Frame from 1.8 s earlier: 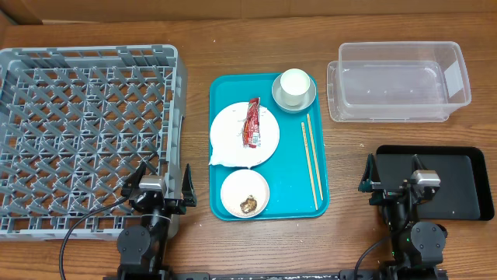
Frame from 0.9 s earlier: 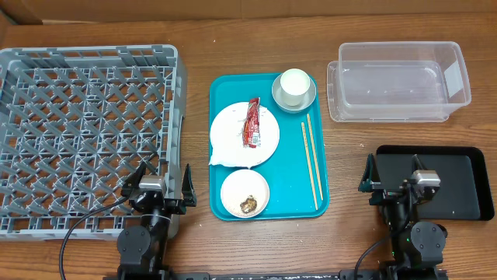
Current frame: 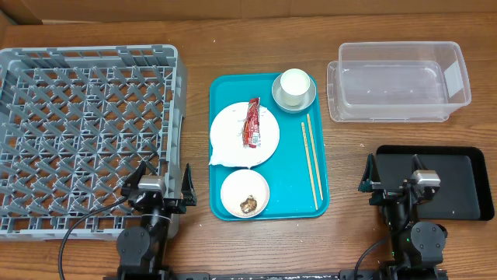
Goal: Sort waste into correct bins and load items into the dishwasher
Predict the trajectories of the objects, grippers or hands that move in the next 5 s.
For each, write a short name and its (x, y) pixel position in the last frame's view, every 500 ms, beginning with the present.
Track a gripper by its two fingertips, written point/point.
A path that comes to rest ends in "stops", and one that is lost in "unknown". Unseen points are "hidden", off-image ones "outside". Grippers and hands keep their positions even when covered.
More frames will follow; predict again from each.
robot's left gripper: (146, 162)/(187, 164) (176, 156)/(206, 184) (157, 139)/(201, 158) (182, 119)/(221, 122) (216, 122)/(250, 121) (136, 124)/(167, 102) (86, 140)/(123, 113) (58, 149)/(100, 124) stops
robot's right gripper: (370, 155)/(411, 157) (370, 155)/(411, 157) (370, 155)/(412, 156) (370, 155)/(412, 156) (370, 155)/(412, 156) (370, 155)/(412, 156) (373, 152)/(415, 153) (351, 177)/(380, 150) (395, 163)/(425, 137) (314, 95)/(350, 86) (233, 132)/(256, 127)

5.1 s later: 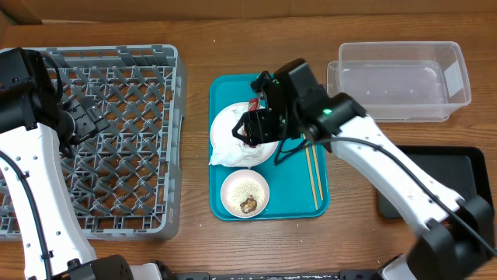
red wrapper: (252, 123) hidden hidden hidden (254, 106) (322, 73) (388, 58) (385, 86) stops
robot's right gripper: (235, 134)/(253, 131) (237, 138)/(262, 136) (237, 139)/(257, 137) (238, 142)/(253, 140) (248, 140)/(248, 140) (269, 90)/(269, 90) (361, 37)/(379, 56) (301, 57)/(330, 79) (228, 123)/(255, 128) (232, 145)/(252, 150) (244, 154)/(244, 154)

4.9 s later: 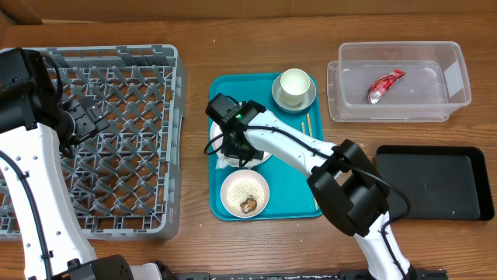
large white napkin: (238, 142) (238, 128) (299, 85) (361, 41) (381, 47) (392, 64) (403, 82) (405, 86) stops
small crumpled white tissue: hidden (244, 132) (244, 132) (244, 132) (244, 132) (244, 132) (244, 132) (244, 132) (257, 107) hidden hidden
robot's right gripper: (242, 153)/(243, 154) (240, 132)/(240, 132) (251, 98)/(251, 98) (373, 30)/(374, 30) (367, 32)/(390, 57) (282, 78)/(308, 91) (243, 120)/(269, 128) (244, 135)/(263, 141) (258, 135)/(258, 135) (363, 51)/(363, 52) (370, 49)/(395, 79)

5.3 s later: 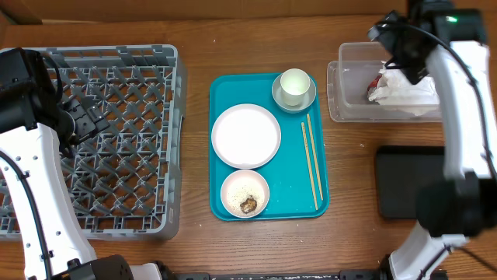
pale pink plate: (246, 136) (246, 136) (246, 136) (246, 136) (246, 136) (246, 136) (246, 136) (246, 136) (247, 134) (250, 126) (218, 93)
robot's left gripper: (55, 150)/(98, 125) (55, 150)/(98, 125) (55, 150)/(97, 125) (48, 149)/(91, 124) (118, 137)/(146, 107) (243, 118)/(278, 127) (260, 121)/(296, 134) (271, 143)/(289, 152) (275, 154)/(279, 156) (277, 148)/(277, 148) (263, 101)/(263, 101)
robot's right gripper: (380, 35)/(407, 68) outside (434, 64)/(456, 104) (433, 58)/(454, 98) stops

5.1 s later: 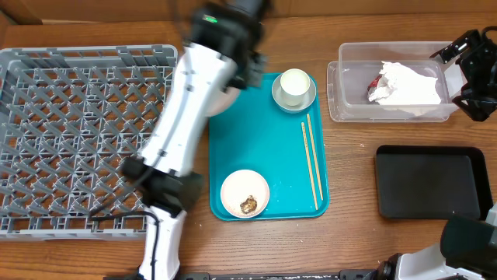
pale pink plate: (207, 82) (130, 63) (128, 69) (126, 75) (124, 69) (119, 68) (116, 69) (118, 72) (123, 86) stops
robot's left gripper: (242, 81)/(242, 81) (149, 55)/(150, 55) (143, 70)/(143, 70) (134, 72)/(135, 72) (133, 68)/(133, 68) (126, 67)/(126, 67) (115, 69)/(115, 69) (125, 73)/(125, 73) (117, 82)/(125, 78) (64, 66)/(83, 52) (166, 44)/(198, 56)

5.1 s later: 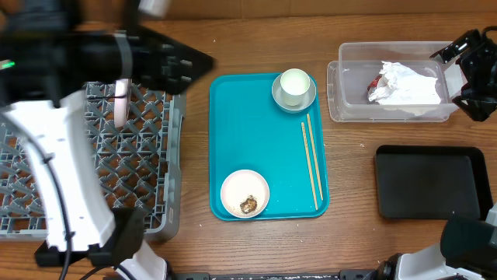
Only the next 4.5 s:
pale pink bowl with food scraps: (245, 194) (245, 194) (245, 194) (245, 194) (245, 194) (245, 194) (243, 194) (246, 192) (251, 182) (270, 163)
robot's left gripper: (185, 49)/(218, 63) (82, 71)/(133, 53) (12, 98)/(55, 59) stops
robot's right gripper: (432, 58)/(454, 98) (433, 57)/(454, 97) (375, 39)/(401, 71) (268, 116)/(311, 119) (203, 189)/(239, 174) (216, 198)/(238, 190) (214, 215)/(228, 209) (223, 208)/(228, 206) (232, 192)/(233, 192) (252, 176)/(252, 176)

